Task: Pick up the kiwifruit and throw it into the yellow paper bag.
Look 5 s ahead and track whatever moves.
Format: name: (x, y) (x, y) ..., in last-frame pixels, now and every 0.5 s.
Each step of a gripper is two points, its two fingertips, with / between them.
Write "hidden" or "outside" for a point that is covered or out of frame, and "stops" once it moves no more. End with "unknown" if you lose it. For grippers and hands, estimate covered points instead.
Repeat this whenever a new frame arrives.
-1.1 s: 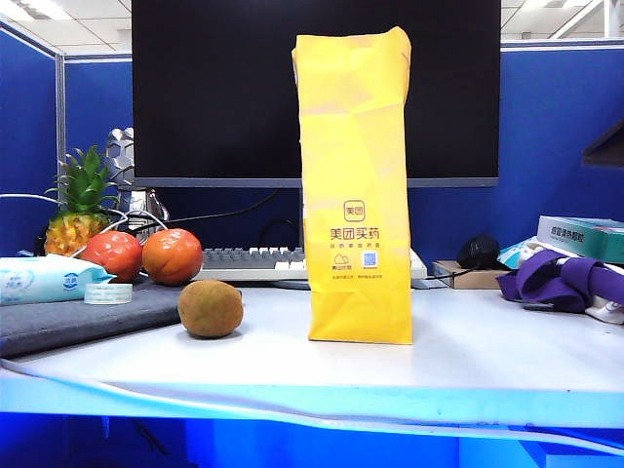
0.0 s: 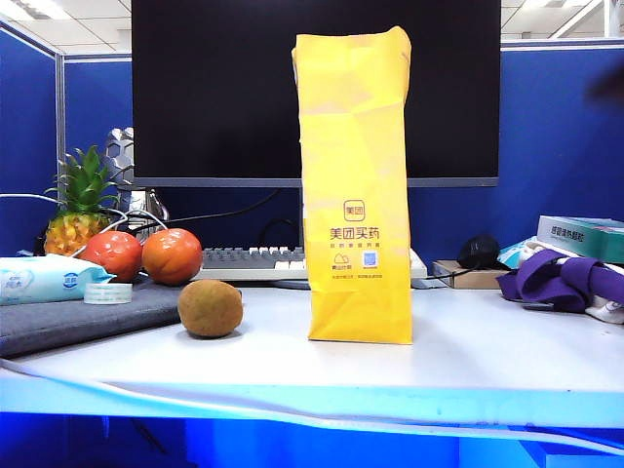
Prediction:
brown kiwifruit: (211, 308) (211, 308) (211, 308) (211, 308) (215, 308) (234, 304) (224, 251) (182, 127) hidden (333, 2) hidden
robot's left gripper: outside outside (105, 151)/(154, 137) (171, 256)/(236, 249) (174, 289)/(247, 276) (207, 339)/(258, 331) (213, 311)/(246, 310) (156, 75)/(186, 76) outside (331, 24)/outside outside
robot's right gripper: (588, 95)/outside outside (481, 42)/(548, 77) (456, 52)/(511, 103) (446, 41)/(495, 102) (443, 39)/(487, 110) (444, 47)/(489, 117) (441, 30)/(484, 98) (439, 18)/(481, 88) (438, 11)/(480, 82) outside

